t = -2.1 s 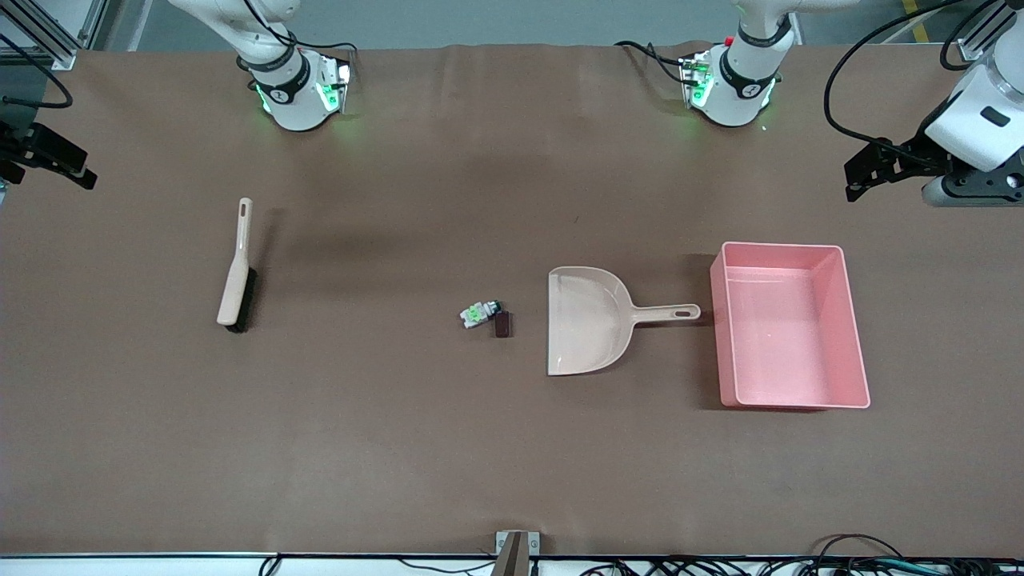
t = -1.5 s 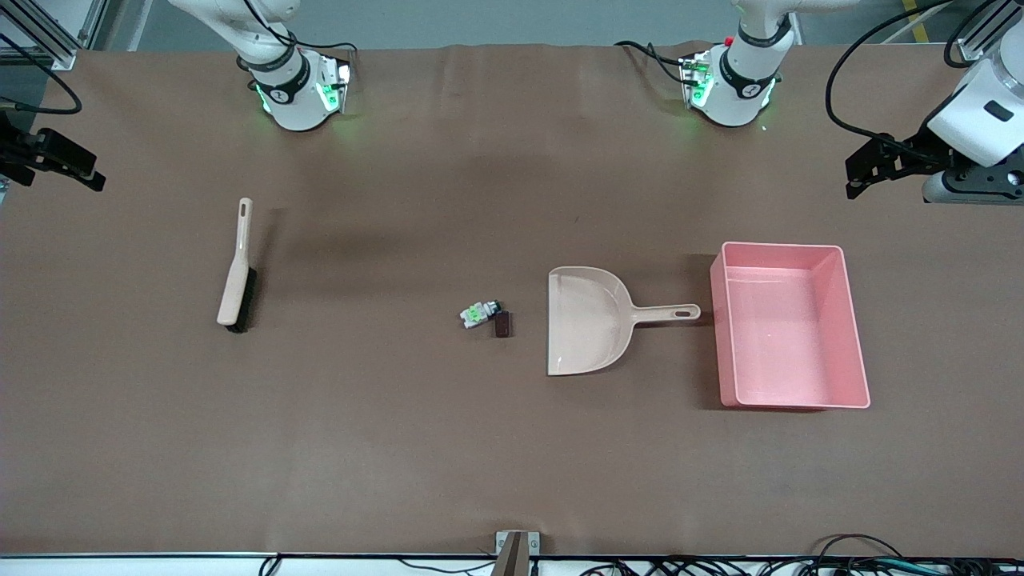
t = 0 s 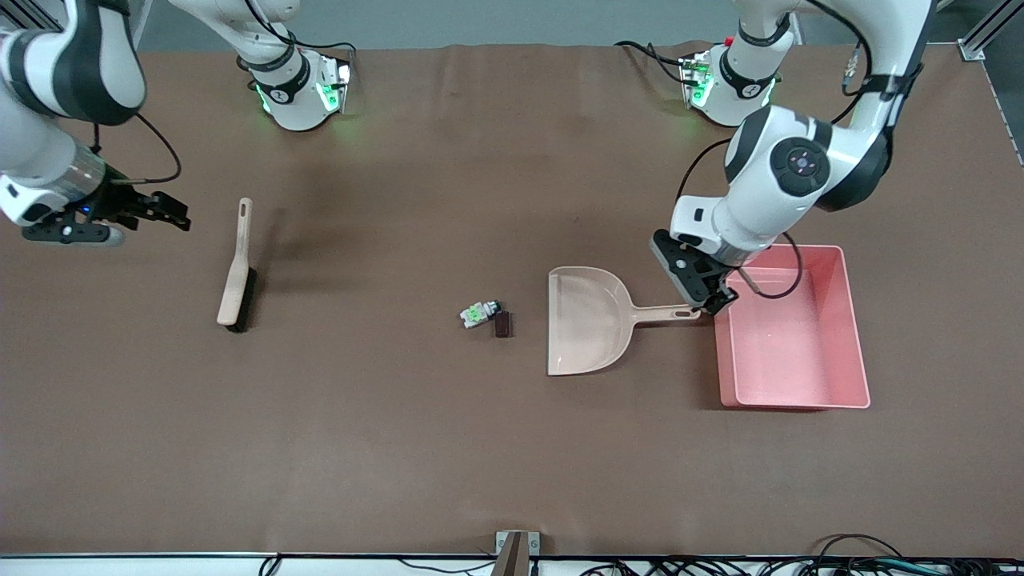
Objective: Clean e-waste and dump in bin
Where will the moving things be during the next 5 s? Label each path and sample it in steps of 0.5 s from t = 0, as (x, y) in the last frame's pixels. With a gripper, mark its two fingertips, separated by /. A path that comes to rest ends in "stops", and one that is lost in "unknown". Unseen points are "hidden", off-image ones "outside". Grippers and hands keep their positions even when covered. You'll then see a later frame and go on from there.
beige hand brush: (238, 275) (238, 275) (238, 275) (238, 275) (240, 275) (243, 274) (244, 273) (277, 281) (339, 280) (407, 283) (444, 288)
robot's left gripper: (668, 270)/(694, 308) (648, 285)/(660, 323) (638, 295)/(644, 330) (637, 301)/(638, 330) (635, 311)/(636, 325) (635, 316)/(635, 331) (639, 317)/(639, 331) (646, 316)/(647, 330) (647, 317)/(647, 331) (646, 317)/(646, 332) (637, 314)/(637, 328)
robot's right gripper: (137, 226)/(186, 226) (176, 229)/(219, 228) (204, 232)/(245, 231) (225, 242)/(257, 240) (234, 240)/(253, 239) (238, 240)/(249, 239) (242, 235)/(252, 236) (283, 248)/(294, 249) (344, 239)/(355, 241) (412, 243)/(424, 245) (449, 249)/(460, 250)

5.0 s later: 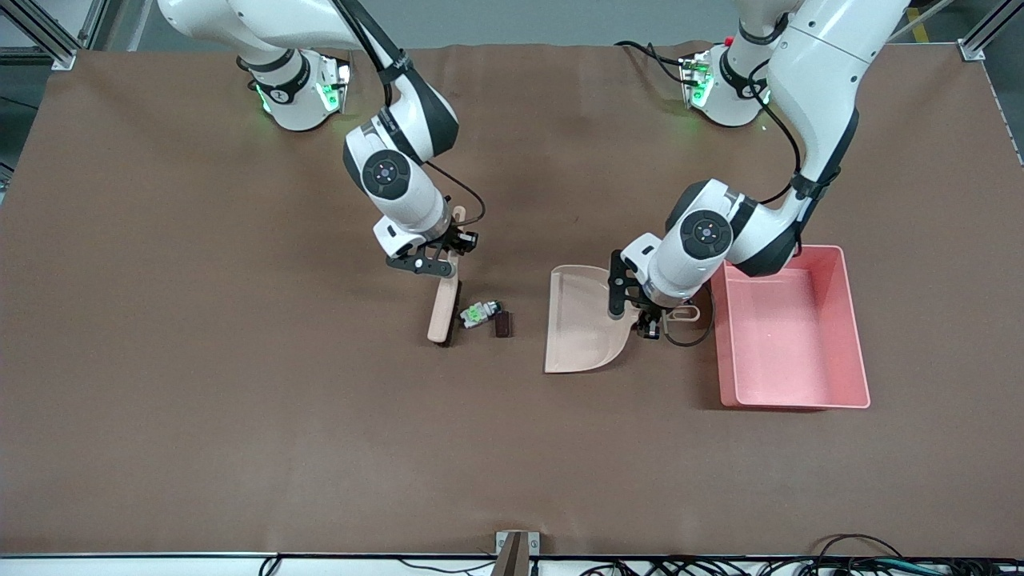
beige hand brush: (448, 288) (461, 291) (474, 294) (488, 297) (528, 284) (558, 271) (561, 258) (479, 275) (391, 294) (298, 295) (266, 286)
beige dustpan: (597, 318) (595, 318) (592, 318) (590, 318) (590, 318) (591, 319) (593, 320) (583, 322) (572, 324) (564, 326) (567, 344)
small green and white circuit board: (480, 314) (488, 313) (495, 311) (504, 310) (542, 302) (572, 295) (579, 291) (569, 293) (558, 296) (550, 296) (546, 310)
dark brown capacitor: (502, 323) (508, 323) (513, 323) (519, 323) (548, 331) (573, 339) (590, 348) (577, 350) (563, 352) (557, 355) (563, 374)
robot's left gripper: (637, 313)/(637, 328) (633, 312)/(633, 326) (632, 311)/(632, 326) (631, 312)/(631, 327) (631, 313)/(631, 327) (631, 313)/(631, 327) (634, 314)/(634, 329) (632, 321)/(633, 335) (612, 321)/(612, 335) (608, 321)/(608, 336) (603, 333)/(605, 349)
robot's right gripper: (451, 249)/(462, 250) (464, 245)/(475, 246) (472, 248)/(483, 249) (492, 257)/(503, 258) (522, 252)/(533, 252) (566, 228)/(577, 229) (569, 215)/(580, 216) (535, 203)/(548, 206) (415, 243)/(428, 246) (299, 250)/(311, 252) (267, 247)/(278, 248)

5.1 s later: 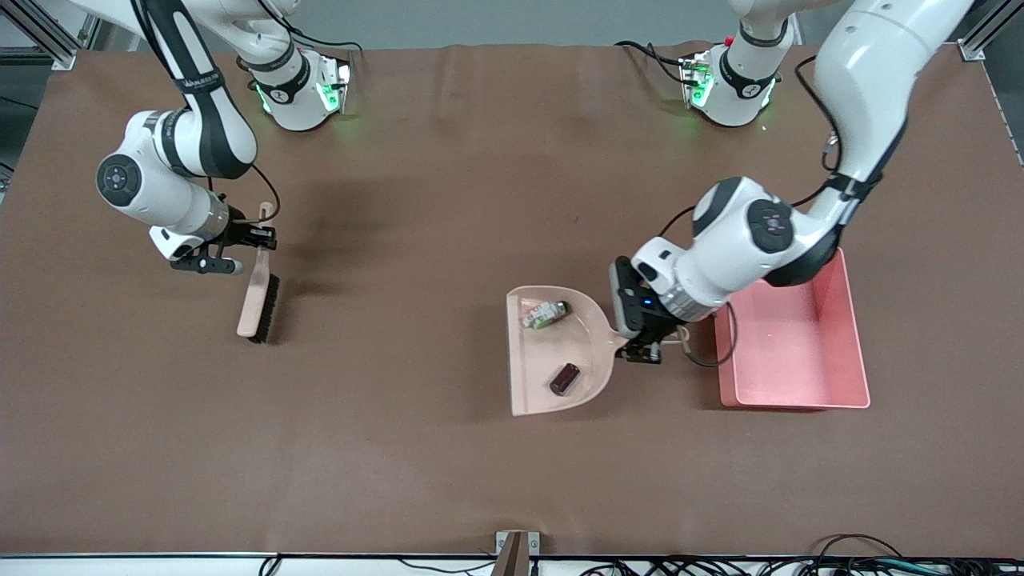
beige dustpan: (568, 349) (643, 376) (732, 376) (830, 362) (874, 340) (877, 333) (873, 339) (839, 344) (791, 348) (710, 343) (634, 329)
small green and white circuit board: (546, 314) (615, 334) (700, 332) (798, 318) (840, 302) (846, 296) (783, 314) hidden hidden hidden (747, 315)
dark brown capacitor: (565, 379) (666, 412) (754, 404) (834, 382) (882, 367) (794, 327) (745, 310) hidden hidden hidden hidden
robot's left gripper: (614, 339)/(616, 355) (695, 356)/(702, 374) (781, 349)/(790, 368) (888, 339)/(896, 357) (931, 322)/(938, 339) (938, 316)/(942, 334) (936, 328)/(939, 346) (937, 329)/(941, 348) (857, 328)/(863, 347) (767, 324)/(772, 343) (679, 317)/(681, 333)
robot's right gripper: (262, 245)/(273, 245) (251, 239)/(262, 239) (241, 239)/(266, 240) (217, 251)/(256, 252) (151, 242)/(195, 244) (12, 210)/(73, 214) outside/(59, 207) (22, 204)/(90, 205) (16, 200)/(86, 201) (19, 203)/(94, 203) (25, 201)/(99, 202)

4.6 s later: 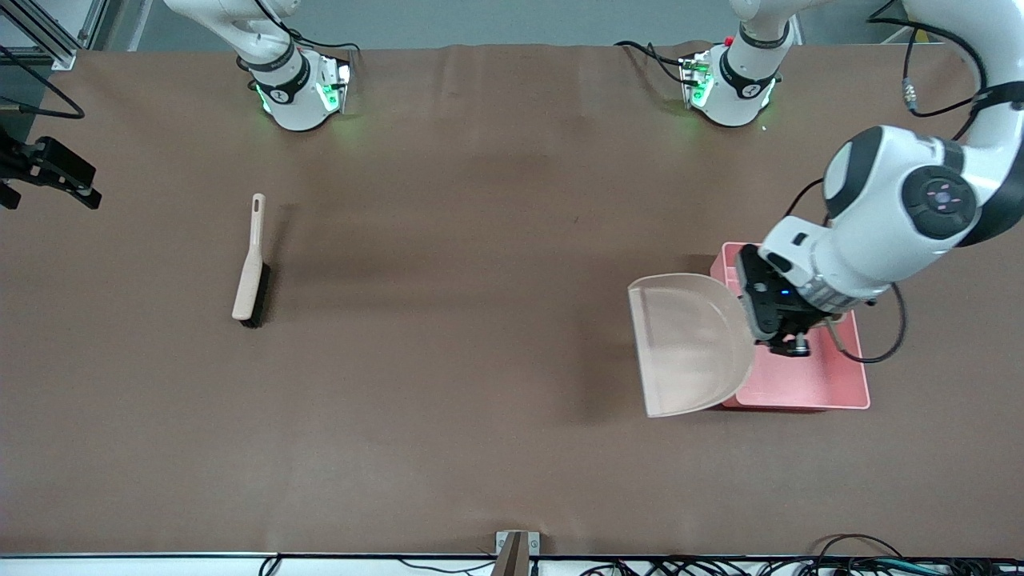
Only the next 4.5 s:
beige dustpan: (698, 342) (626, 328) (614, 331) (601, 332) (588, 329) stops
robot's left gripper: (752, 324)/(757, 342) (672, 316)/(674, 332) (655, 320)/(656, 335) (641, 324)/(642, 339) (624, 321)/(624, 335) (621, 322)/(622, 338) (637, 316)/(649, 358) (687, 304)/(731, 336) (783, 281)/(845, 293) (847, 218)/(914, 223)

